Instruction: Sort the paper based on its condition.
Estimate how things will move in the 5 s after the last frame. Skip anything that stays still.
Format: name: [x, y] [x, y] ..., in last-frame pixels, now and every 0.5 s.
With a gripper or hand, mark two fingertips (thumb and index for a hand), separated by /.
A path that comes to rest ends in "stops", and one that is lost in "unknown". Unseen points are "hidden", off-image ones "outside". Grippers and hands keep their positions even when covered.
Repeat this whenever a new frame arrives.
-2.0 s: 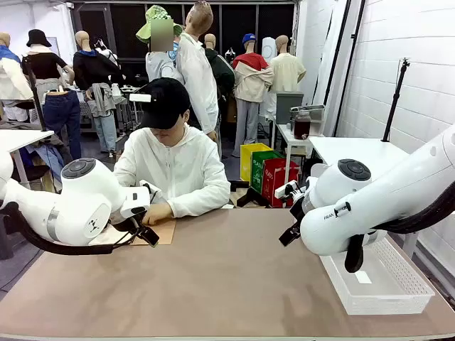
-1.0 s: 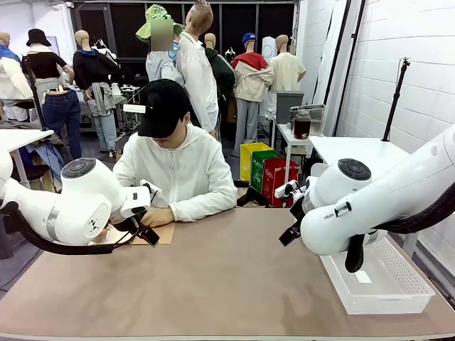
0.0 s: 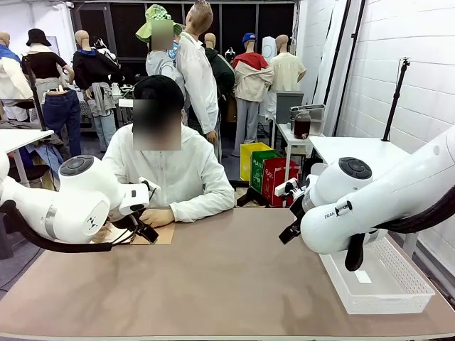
orange pencil: [101, 218] [102, 218] [102, 218] [102, 217] [102, 218] [101, 217] [104, 216] [106, 217] [107, 218] [110, 219] [111, 219]
hand on the left: [108, 225]/[108, 232] [109, 225]/[110, 230] [111, 226]/[113, 232] [112, 228]/[116, 234] [113, 228]/[117, 234] [112, 226]/[118, 233] [116, 226]/[121, 231] [118, 227]/[122, 232] [119, 228]/[122, 234] [121, 228]/[124, 235] [123, 229]/[125, 236]
hand on the right: [141, 213]/[137, 224] [141, 214]/[136, 226] [140, 214]/[134, 227] [139, 214]/[132, 229] [139, 215]/[130, 231] [139, 215]/[130, 232] [139, 215]/[129, 234] [139, 215]/[129, 236] stops
robot's left gripper: [160, 242]/[140, 229] [150, 224]/[130, 211] [144, 194]/[121, 181] [140, 188]/[116, 177] stops
robot's right gripper: [303, 227]/[283, 240] [300, 205]/[279, 217] [305, 178]/[285, 191] [306, 166]/[286, 180] stops

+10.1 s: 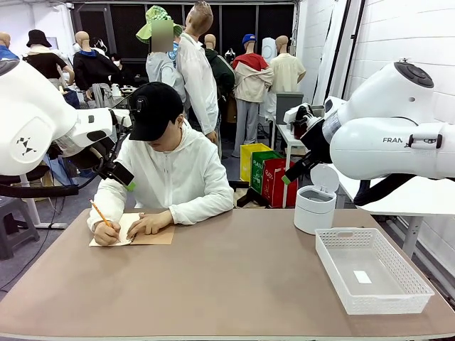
hand on the left: [117, 230]/[118, 237] [114, 230]/[115, 237] [114, 230]/[114, 237] [114, 230]/[114, 236] [114, 230]/[114, 236] [114, 229]/[114, 236] [112, 229]/[112, 236] [111, 229]/[111, 236] stops

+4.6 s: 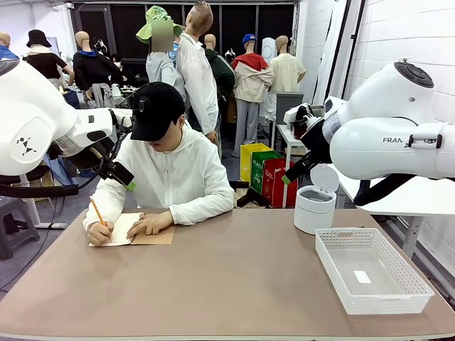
orange pencil: [101, 220] [98, 219] [96, 219] [95, 219] [95, 219] [95, 219] [92, 219] [90, 220] stops
hand on the left: [110, 229]/[109, 236] [108, 229]/[108, 236] [107, 229]/[107, 236] [106, 229]/[106, 236] [105, 229]/[106, 237] [105, 229]/[105, 237] [103, 229]/[103, 237] [101, 229]/[102, 237] [101, 229]/[101, 237] stops

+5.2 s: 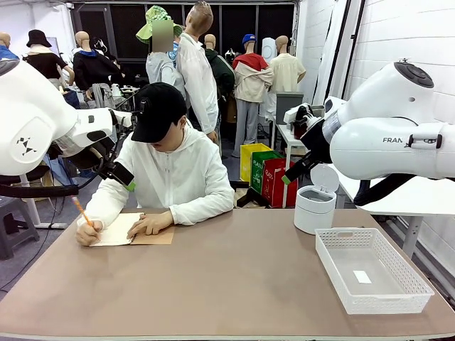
orange pencil: [87, 218] [85, 219] [85, 220] [84, 220] [84, 219] [82, 219] [78, 218] [97, 215] [132, 218] [185, 227] [191, 232]
hand on the left: [97, 229]/[97, 236] [96, 230]/[97, 237] [95, 230]/[97, 237] [94, 230]/[96, 237] [93, 230]/[95, 237] [91, 230]/[93, 236] [89, 229]/[91, 235] [94, 222]/[88, 232] [134, 215]/[133, 223] [127, 230]/[119, 236] [129, 230]/[125, 239]
hand on the right: [141, 215]/[127, 238] [141, 215]/[127, 238] [141, 215]/[127, 238] [141, 215]/[127, 238] [141, 215]/[127, 238] [141, 215]/[127, 238] [141, 215]/[127, 238] [140, 212]/[128, 237] [137, 211]/[138, 219] [183, 222]/[184, 228] [179, 229]/[184, 231]

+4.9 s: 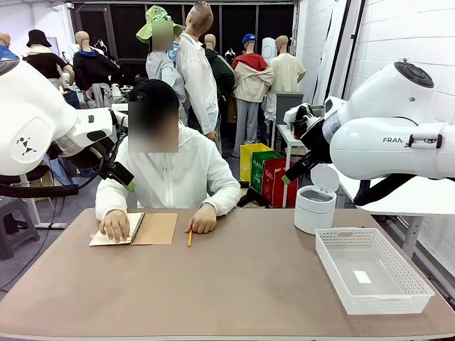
white notebook page: [117, 228] [118, 226] [122, 223] [123, 220] [120, 224] [120, 223] [128, 214] [138, 203] [152, 192] [150, 189] [145, 194]
hand on the left: [129, 230]/[125, 239] [129, 228]/[125, 240] [137, 223]/[130, 234] [142, 217]/[135, 220] [136, 223]/[131, 228] [132, 225]/[129, 235] [143, 216]/[138, 226] [159, 203]/[153, 211] [168, 185]/[166, 192] [151, 179]/[150, 185] [152, 185]/[149, 192]
hand on the right: [186, 231]/[193, 230] [152, 220]/[147, 234] [145, 225]/[136, 240] [145, 228]/[135, 242] [144, 228]/[135, 242] [144, 228]/[135, 242] [143, 228]/[135, 242] [143, 229]/[135, 242] [143, 228]/[135, 242] [146, 205]/[139, 215] [160, 192]/[146, 204]

